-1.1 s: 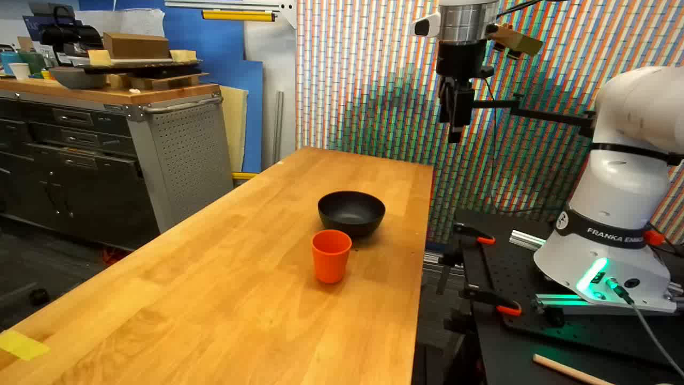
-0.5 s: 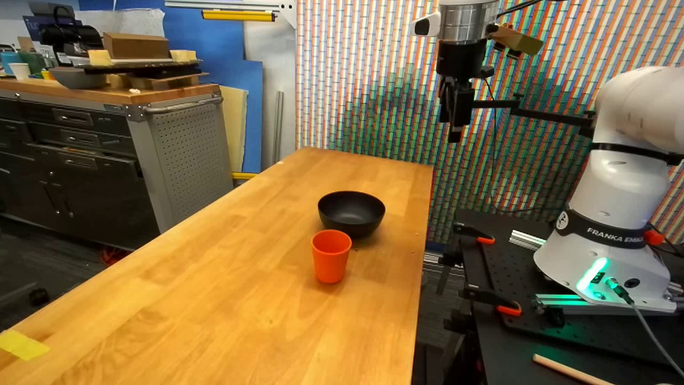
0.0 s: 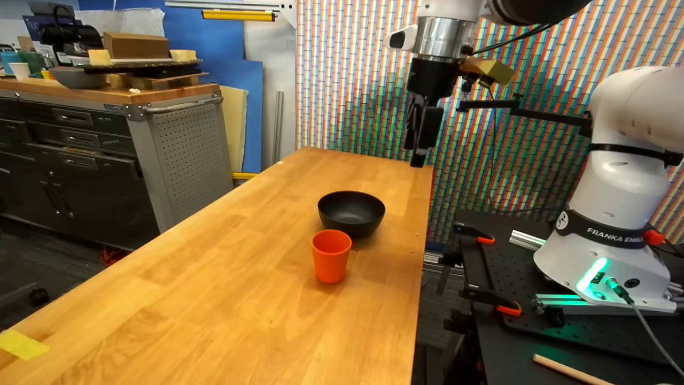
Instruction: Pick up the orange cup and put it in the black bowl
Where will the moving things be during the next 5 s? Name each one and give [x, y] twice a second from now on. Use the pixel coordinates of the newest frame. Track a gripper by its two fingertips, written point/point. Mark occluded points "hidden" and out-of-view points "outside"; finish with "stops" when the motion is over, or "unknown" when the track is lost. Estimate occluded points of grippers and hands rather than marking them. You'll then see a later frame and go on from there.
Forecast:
orange cup: [331, 257] [331, 257] [331, 257] [331, 257] [332, 257] [336, 258] [343, 243] [350, 199] [356, 156] [355, 181] [354, 206]
gripper: [407, 149]/[415, 166] [365, 211]/[366, 234] [321, 233]/[316, 259] [308, 238]/[301, 256] [318, 236]/[307, 259] [333, 248]/[323, 271] [344, 245]/[334, 266] [348, 176]/[334, 191] [358, 151]/[342, 162] [360, 187]/[344, 197] [357, 203]/[341, 214]

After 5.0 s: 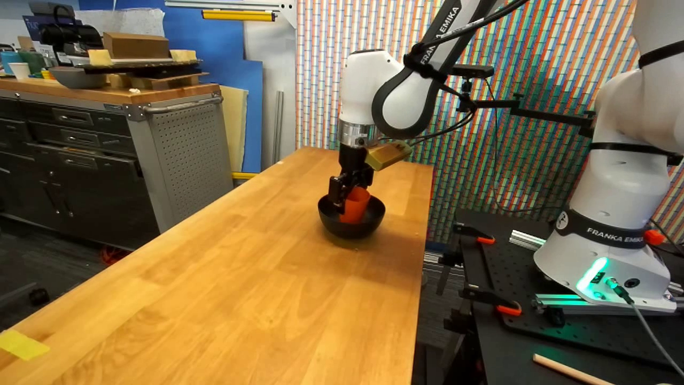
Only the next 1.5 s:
gripper: [357, 203]/[341, 214] [349, 197]/[329, 208] [348, 144]/[331, 153] [377, 75]/[375, 74]

